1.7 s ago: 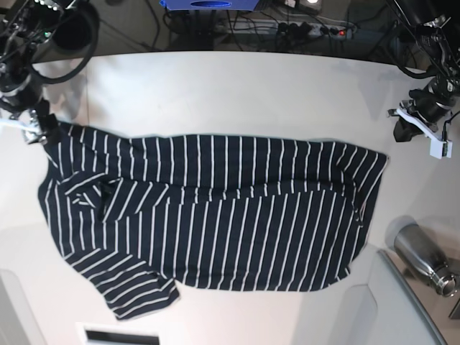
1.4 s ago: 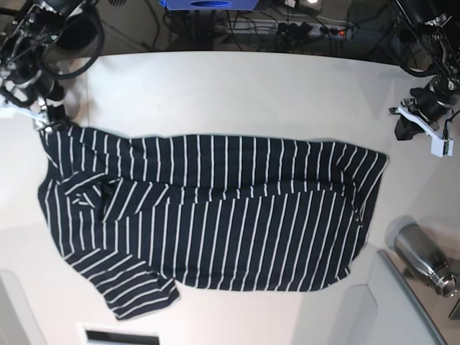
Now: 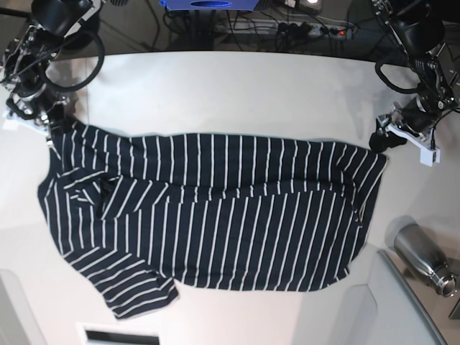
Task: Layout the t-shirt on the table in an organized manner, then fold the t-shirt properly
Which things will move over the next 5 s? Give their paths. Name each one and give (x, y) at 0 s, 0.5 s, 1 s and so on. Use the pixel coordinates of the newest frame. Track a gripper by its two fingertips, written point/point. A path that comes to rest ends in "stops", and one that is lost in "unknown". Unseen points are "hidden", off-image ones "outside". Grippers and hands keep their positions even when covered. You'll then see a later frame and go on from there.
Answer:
robot's left gripper: (392, 142)/(373, 148) (399, 145)/(384, 154) (386, 153)/(373, 163) (375, 162)/(362, 172) (390, 155)/(379, 169) (384, 164)/(373, 177) (373, 168)/(365, 179) (372, 180)/(371, 181) (378, 162)/(377, 163) (383, 152)/(382, 153) (392, 162)/(391, 162)
robot's right gripper: (63, 133)/(62, 131) (62, 133)/(62, 132) (62, 134)/(62, 132) (62, 134)/(62, 132) (62, 135)/(62, 133) (62, 138)/(62, 136) (62, 138)/(62, 136) (43, 154)/(43, 153) (36, 164)/(36, 163) (37, 158)/(36, 157) (33, 162)/(32, 161)

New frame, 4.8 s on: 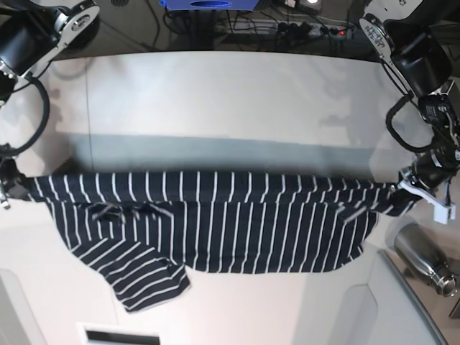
navy white-striped t-shirt: (204, 226) (207, 202) (211, 177) (215, 164) (219, 159) (222, 155) stops
robot's left gripper: (397, 198)/(396, 199) (389, 139)/(388, 139) (386, 118)/(385, 119) (386, 106)/(385, 107) (386, 105)/(385, 106) (409, 103)/(396, 108) (439, 99)/(420, 111) (430, 162)/(430, 162) (369, 182)/(369, 182) (385, 187)/(385, 187) (379, 186)/(379, 186)
robot's right gripper: (23, 197)/(23, 195) (37, 139)/(37, 137) (43, 108)/(43, 107) (44, 97)/(43, 95) (46, 97)/(45, 95) (45, 111)/(40, 94) (10, 114)/(7, 96) (89, 179)/(85, 177) (191, 182)/(191, 182) (171, 212)/(170, 212) (84, 220)/(77, 216)

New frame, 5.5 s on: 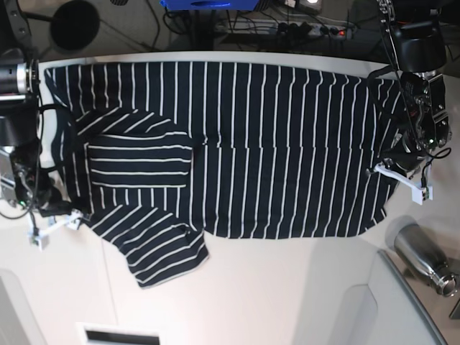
robot's left gripper: (385, 179)/(385, 179) (385, 172)/(385, 172) (386, 171)/(386, 171) (385, 171)/(385, 171) (387, 171)/(387, 171) (390, 168)/(390, 168) (408, 172)/(408, 173) (441, 179)/(438, 181) (431, 202)/(419, 209) (397, 203)/(373, 214) (401, 182)/(377, 193)
robot's right gripper: (84, 222)/(63, 213) (88, 215)/(67, 211) (89, 226)/(87, 226) (101, 197)/(100, 197) (134, 174)/(107, 173) (120, 215)/(95, 207) (108, 206)/(101, 203) (104, 208)/(103, 208) (109, 213)/(108, 213) stops

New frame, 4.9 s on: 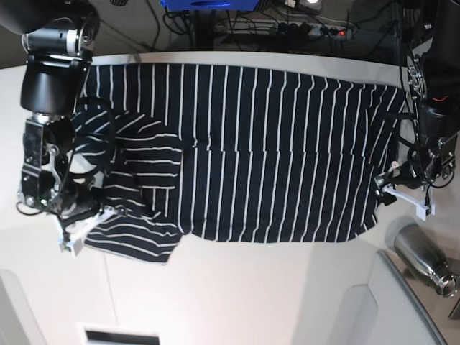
robot's left gripper: (402, 183)/(378, 194) (383, 187)/(383, 188) (377, 199)/(376, 199) (366, 145)/(365, 145) (420, 165)/(395, 169) (395, 179)/(374, 187) (385, 180)/(366, 190) (369, 185)/(364, 188) (379, 222)/(378, 222) (378, 249)/(377, 249) (377, 242)/(376, 242)
robot's right gripper: (107, 215)/(107, 215) (107, 215)/(106, 215) (108, 213)/(107, 213) (108, 214)/(107, 214) (108, 214)/(107, 214) (106, 214)/(106, 214) (105, 214)/(104, 214) (105, 214)/(104, 214) (104, 218)/(104, 218) (96, 252)/(96, 252) (79, 239)/(79, 239)

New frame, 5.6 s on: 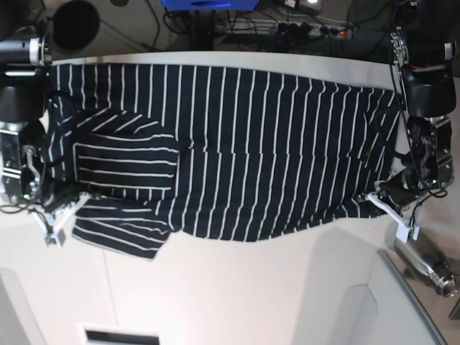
navy white-striped t-shirt: (213, 152) (210, 137) (208, 132) (209, 129) stops
robot's left gripper: (370, 209)/(369, 209) (375, 193)/(374, 194) (389, 188)/(388, 189) (385, 169)/(383, 169) (383, 169)/(382, 169) (391, 185)/(390, 185) (385, 172)/(384, 172) (385, 173)/(384, 173) (385, 173)/(384, 173) (385, 173)/(384, 173) (384, 167)/(383, 167)
robot's right gripper: (82, 208)/(81, 208) (67, 194)/(66, 193) (58, 187)/(57, 187) (70, 161)/(69, 161) (75, 146)/(75, 145) (81, 143)/(80, 143) (78, 163)/(55, 156) (79, 199)/(57, 194) (85, 197)/(64, 193) (81, 196)/(80, 196) (90, 164)/(89, 163)

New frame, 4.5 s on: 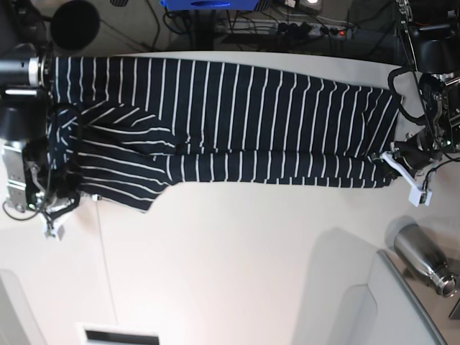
robot's left gripper: (385, 173)/(384, 173) (384, 167)/(383, 167) (383, 167)/(382, 167) (379, 174)/(378, 173) (381, 172)/(380, 172) (381, 171)/(380, 171) (380, 171)/(379, 171) (380, 171)/(379, 171) (388, 174)/(383, 173) (400, 144)/(395, 142) (410, 163)/(410, 163)
robot's right gripper: (81, 196)/(80, 196) (90, 164)/(89, 163) (103, 113)/(102, 113) (94, 99)/(93, 99) (101, 105)/(78, 105) (128, 169)/(128, 169) (167, 133)/(167, 133) (159, 151)/(159, 152) stops

